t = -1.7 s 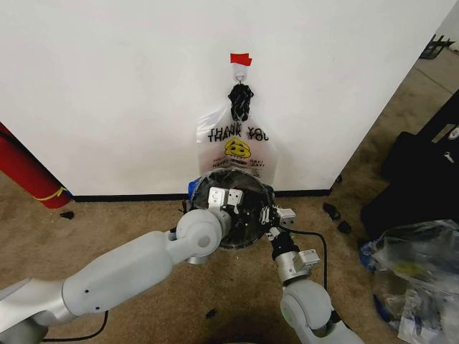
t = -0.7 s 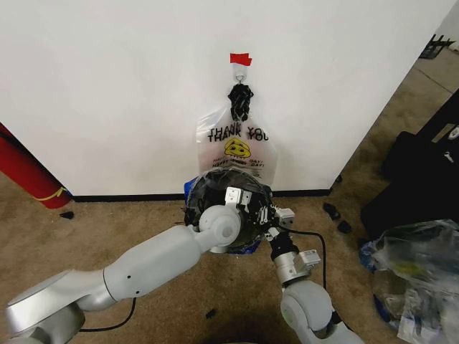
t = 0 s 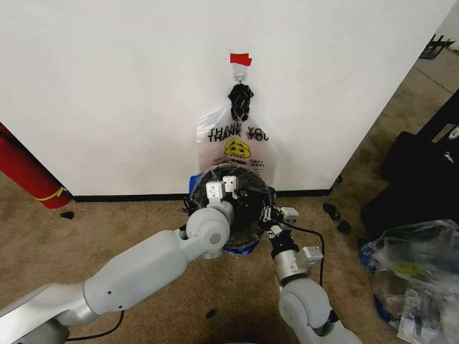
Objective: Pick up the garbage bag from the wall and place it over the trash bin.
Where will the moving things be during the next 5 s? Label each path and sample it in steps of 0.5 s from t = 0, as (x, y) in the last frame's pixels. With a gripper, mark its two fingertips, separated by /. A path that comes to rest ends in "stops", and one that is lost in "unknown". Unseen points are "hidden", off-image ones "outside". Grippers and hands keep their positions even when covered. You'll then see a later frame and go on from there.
red trash bin with black rim: (232, 207) (232, 207) (232, 207) (233, 208) (234, 209) (238, 209) (246, 206) (264, 197) (268, 199) stops
clear garbage bag with blue drawstring: (232, 208) (232, 208) (232, 208) (233, 209) (234, 209) (238, 209) (246, 207) (264, 197) (268, 199) stops
robot's left gripper: (245, 190)/(245, 190) (242, 189)/(243, 189) (241, 191)/(241, 191) (235, 185)/(236, 185) (244, 181)/(244, 181) (249, 188)/(249, 188) (242, 189)/(248, 190) (207, 183)/(230, 184) (214, 224)/(240, 227) (230, 224)/(249, 223) (239, 221)/(243, 221)
robot's right gripper: (265, 193)/(265, 193) (265, 195)/(264, 195) (266, 194)/(266, 194) (266, 195)/(265, 195) (267, 194)/(267, 194) (269, 195)/(269, 195) (275, 199)/(275, 199) (298, 193)/(297, 193) (303, 198)/(303, 198) stops

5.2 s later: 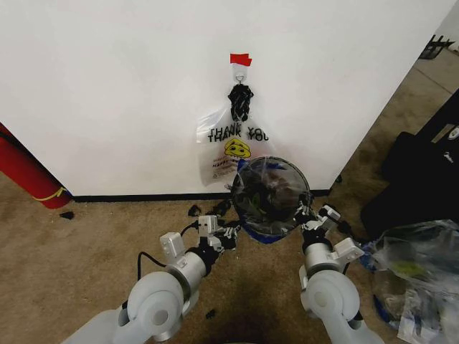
robot's left gripper: (242, 221)/(242, 221) (237, 221)/(237, 221) (233, 224)/(233, 224) (235, 226)/(235, 226) (229, 228)/(234, 227) (203, 227)/(222, 228) (212, 234)/(238, 241) (202, 191)/(229, 193) (207, 178)/(234, 182) (209, 179)/(235, 184) (207, 182)/(233, 186)

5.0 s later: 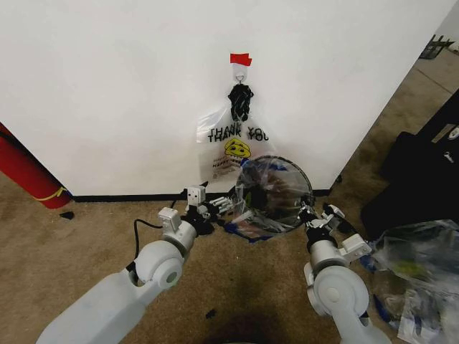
red trash bin with black rim: (273, 198) (277, 196) (284, 195) (283, 196) (282, 196) (281, 196) (281, 197) (271, 206) (247, 220) (232, 224) (228, 224)
clear garbage bag with blue drawstring: (270, 199) (273, 197) (281, 196) (281, 196) (279, 197) (278, 197) (278, 199) (270, 206) (246, 220) (231, 224) (227, 222)
robot's left gripper: (207, 181)/(233, 185) (197, 181)/(222, 183) (185, 209)/(213, 215) (210, 217)/(238, 225) (214, 217)/(241, 223) (220, 218)/(246, 224) (226, 224)/(252, 231) (176, 221)/(202, 224) (118, 204)/(150, 203) (84, 200)/(120, 193) (94, 203)/(128, 196)
robot's right gripper: (304, 198)/(304, 198) (307, 198)/(307, 198) (316, 198)/(316, 198) (316, 200)/(315, 200) (313, 200)/(313, 200) (312, 199)/(312, 199) (311, 199)/(311, 198) (303, 207)/(303, 207) (278, 215)/(278, 215) (261, 216)/(261, 215) (268, 221)/(256, 214)

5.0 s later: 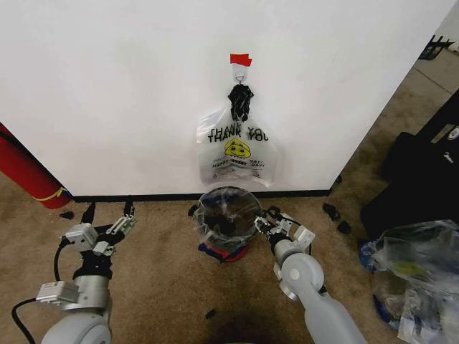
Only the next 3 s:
robot's left gripper: (94, 203)/(128, 196) (96, 202)/(132, 196) (109, 197)/(149, 195) (113, 201)/(155, 201) stops
robot's right gripper: (268, 221)/(256, 214) (275, 210)/(254, 203) (351, 207)/(316, 203) (390, 211)/(345, 207) (386, 212)/(343, 207) (379, 209)/(335, 205) (378, 208)/(334, 204)

